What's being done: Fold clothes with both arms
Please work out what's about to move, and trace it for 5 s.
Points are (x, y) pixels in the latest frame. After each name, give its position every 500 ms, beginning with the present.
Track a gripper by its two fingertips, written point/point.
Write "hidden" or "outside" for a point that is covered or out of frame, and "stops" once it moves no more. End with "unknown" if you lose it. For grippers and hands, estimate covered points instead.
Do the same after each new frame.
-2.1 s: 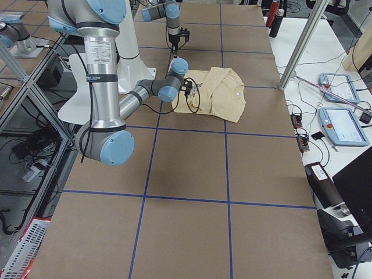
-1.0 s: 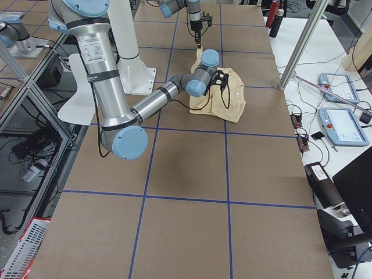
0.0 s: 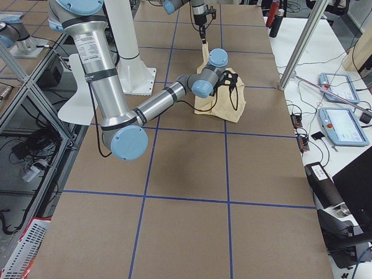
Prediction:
robot's left gripper: (205, 44)/(205, 44) (206, 40)/(206, 41) (214, 45)/(214, 45) (219, 49)/(219, 50) (223, 56)/(223, 56) (228, 61)/(228, 61) (232, 63)/(232, 63) (234, 67)/(234, 67) stops
robot's right gripper: (214, 92)/(214, 92) (218, 91)/(218, 91) (223, 92)/(223, 93) (228, 93)/(228, 94) (236, 95)/(236, 95) (240, 102)/(240, 102) (239, 106)/(239, 106) stops

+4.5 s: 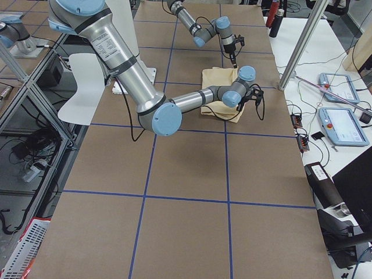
pale yellow shirt: (223, 94) (223, 94) (223, 94) (223, 94) (223, 94) (223, 94) (223, 94) (223, 94) (221, 93) (212, 91) (204, 88)
robot's left gripper: (236, 68)/(236, 68) (236, 68)/(236, 68) (236, 65)/(237, 69) (236, 57)/(237, 62) (234, 54)/(235, 59) stops
robot's right gripper: (240, 110)/(240, 110) (240, 108)/(240, 108) (242, 105)/(240, 112) (237, 95)/(233, 107) (216, 96)/(211, 108) (208, 102)/(203, 114) (207, 106)/(202, 117) (206, 109)/(203, 115) (203, 110)/(203, 111) (194, 101)/(194, 101) (175, 86)/(175, 87)

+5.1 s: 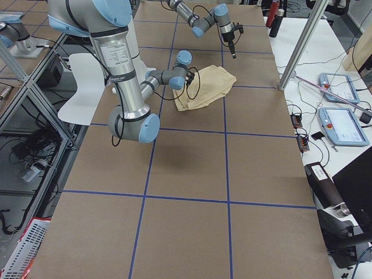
pale yellow shirt: (203, 88) (194, 86) stops
robot's left gripper: (234, 54)/(235, 59) (233, 54)/(234, 59) (232, 53)/(232, 57) (222, 52)/(223, 56) (211, 60)/(212, 64) (208, 63)/(209, 68) (209, 65)/(210, 69) (210, 66)/(210, 70) (210, 67)/(210, 69) stops
robot's right gripper: (173, 84)/(173, 84) (163, 77)/(163, 78) (172, 72)/(168, 79) (195, 70)/(189, 82) (204, 71)/(198, 83) stops

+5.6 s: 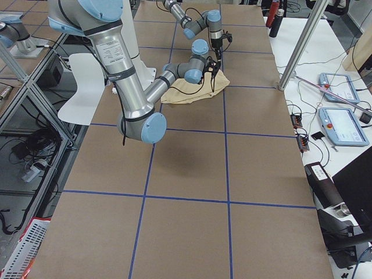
pale yellow shirt: (195, 85) (199, 84) (204, 83) (208, 81) stops
robot's left gripper: (219, 64)/(219, 64) (230, 65)/(230, 65) (237, 67)/(237, 67) (239, 66)/(239, 66) (241, 66)/(241, 66) (242, 61)/(243, 64) (237, 53)/(239, 56) (233, 49)/(234, 52) stops
robot's right gripper: (207, 71)/(201, 83) (207, 71)/(201, 83) (208, 72)/(202, 84) (208, 72)/(202, 84) (208, 73)/(202, 84) (207, 72)/(202, 84) (205, 72)/(202, 83) (193, 75)/(193, 84) (186, 81)/(187, 89) (184, 84)/(185, 92) (182, 86)/(184, 93)

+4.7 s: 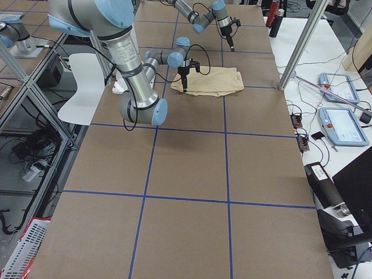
robot's right gripper: (183, 85)/(185, 92) (182, 87)/(183, 94) (182, 89)/(184, 96) (185, 91)/(187, 98) (184, 94)/(186, 101) (188, 90)/(190, 97) (204, 85)/(207, 93) (210, 88)/(214, 96) (210, 91)/(214, 98) (212, 93)/(216, 100) (216, 97)/(220, 105)

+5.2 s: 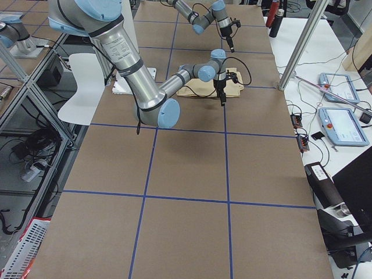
robot's left gripper: (232, 50)/(233, 53) (230, 50)/(231, 53) (215, 52)/(217, 53) (193, 61)/(196, 61) (185, 64)/(188, 65) (181, 66)/(185, 68) (181, 67)/(184, 69) (180, 68)/(183, 70) stops
robot's right gripper: (219, 98)/(223, 106) (220, 91)/(224, 100) (210, 83)/(211, 94) (204, 76)/(203, 88) (202, 75)/(200, 86) stops

